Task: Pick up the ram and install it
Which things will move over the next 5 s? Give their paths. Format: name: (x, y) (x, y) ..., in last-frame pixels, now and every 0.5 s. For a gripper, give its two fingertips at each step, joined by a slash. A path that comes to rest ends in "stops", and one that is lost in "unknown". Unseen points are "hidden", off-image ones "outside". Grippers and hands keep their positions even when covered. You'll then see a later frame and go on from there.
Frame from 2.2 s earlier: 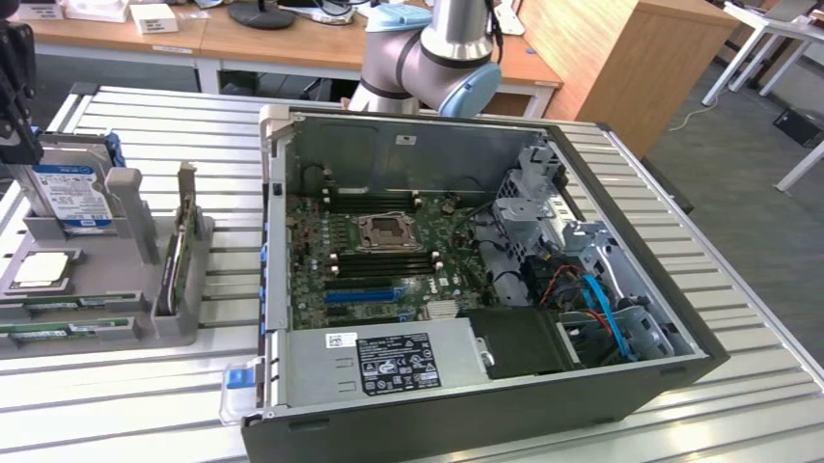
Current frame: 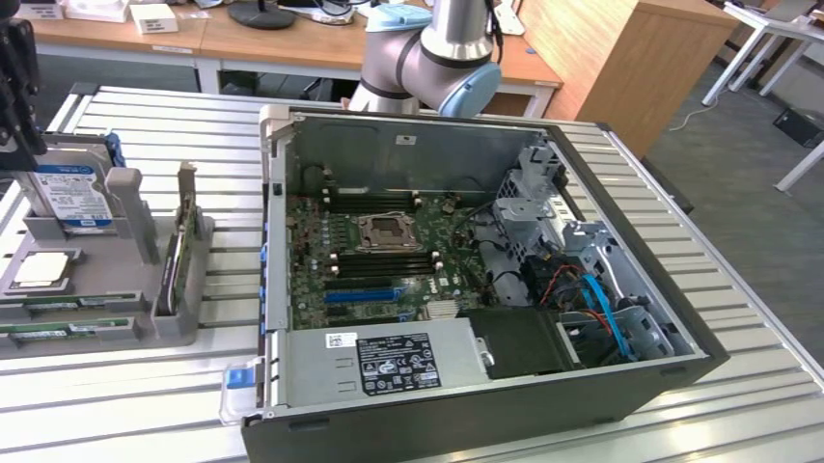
black robot gripper: (21, 170)/(33, 153) (21, 172)/(35, 154) (22, 175)/(37, 156) (25, 179)/(39, 160) (26, 182)/(40, 162) (26, 183)/(41, 163) stops

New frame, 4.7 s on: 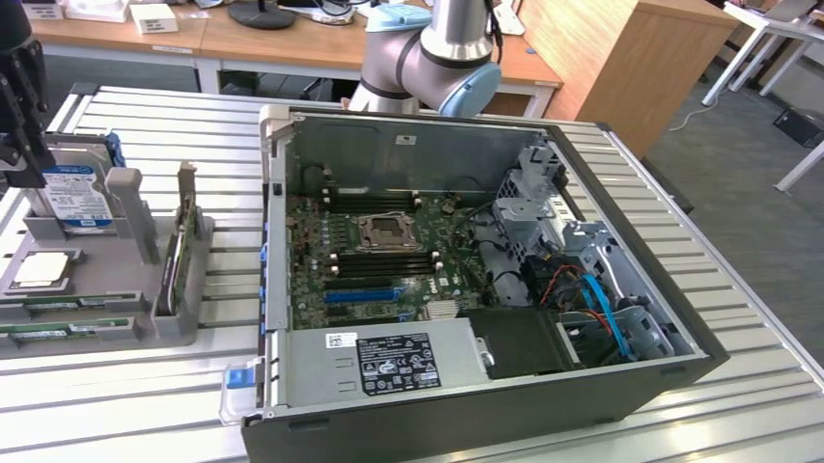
black robot gripper: (30, 186)/(44, 166) (30, 188)/(44, 168) (31, 189)/(45, 169) (31, 191)/(46, 171) (32, 192)/(46, 173) (33, 195)/(47, 175) (35, 198)/(48, 178) (36, 201)/(49, 181) (39, 205)/(51, 185) (40, 208)/(53, 189) (43, 213)/(56, 193)

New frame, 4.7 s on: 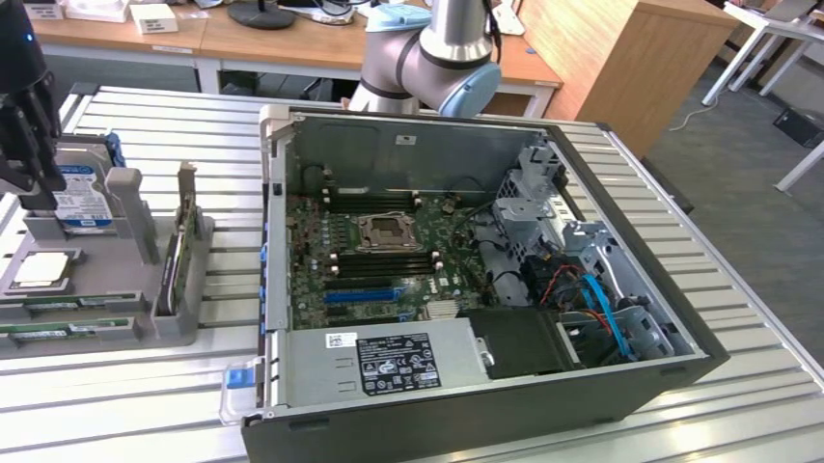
black robot gripper: (41, 210)/(54, 190) (44, 214)/(56, 194) (46, 218)/(58, 198) (46, 220)/(59, 200) (44, 224)/(57, 203) (41, 229)/(55, 207) (40, 232)/(54, 210) stops

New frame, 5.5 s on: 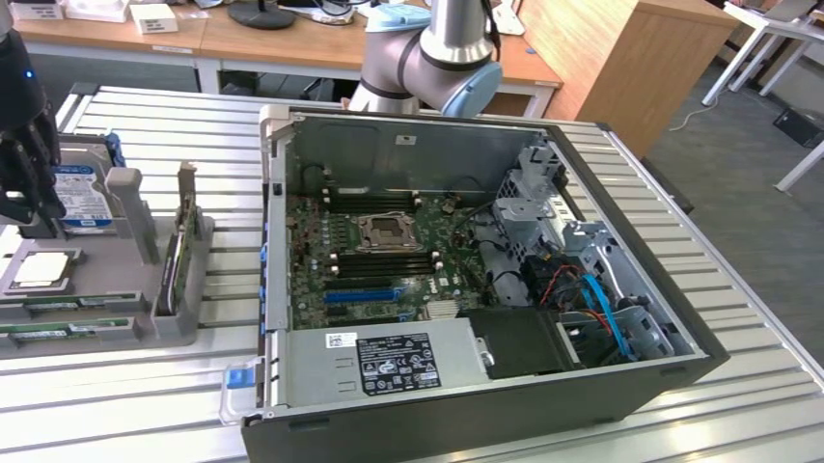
black robot gripper: (40, 237)/(54, 216) (40, 237)/(54, 216) (40, 238)/(54, 216) (39, 240)/(53, 218) (37, 244)/(52, 222) (34, 250)/(48, 228) (33, 251)/(48, 229) (34, 252)/(49, 230) (37, 255)/(51, 233) (40, 261)/(54, 238) (43, 265)/(56, 242)

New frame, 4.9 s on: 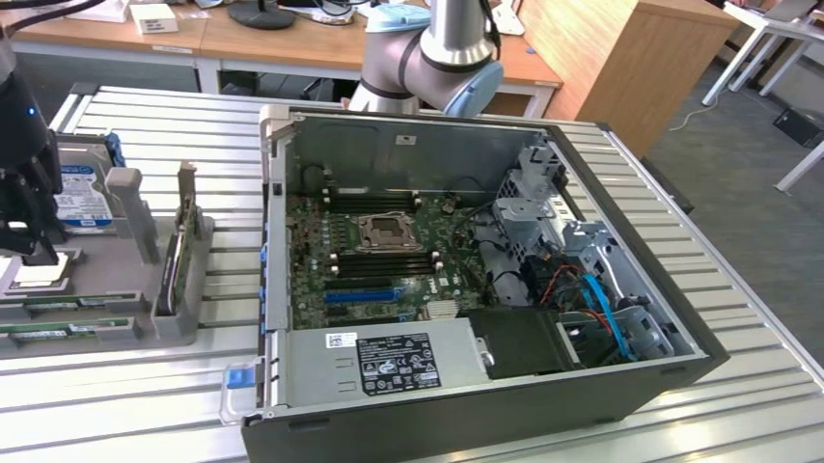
black robot gripper: (43, 265)/(55, 242) (43, 267)/(56, 245) (44, 268)/(57, 246) (44, 270)/(57, 247) (45, 273)/(58, 251) (46, 276)/(59, 254) (46, 278)/(60, 256) stops

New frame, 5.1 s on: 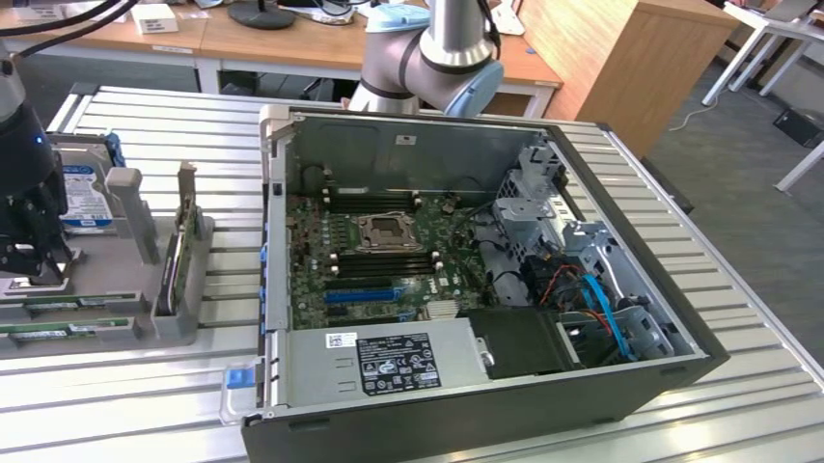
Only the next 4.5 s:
black robot gripper: (48, 284)/(60, 262) (52, 289)/(63, 266) (56, 294)/(65, 269) (59, 298)/(68, 273) (60, 300)/(68, 276) (61, 303)/(69, 280) (64, 308)/(72, 285) (66, 312)/(73, 289) (67, 317)/(75, 294) (68, 320)/(76, 298)

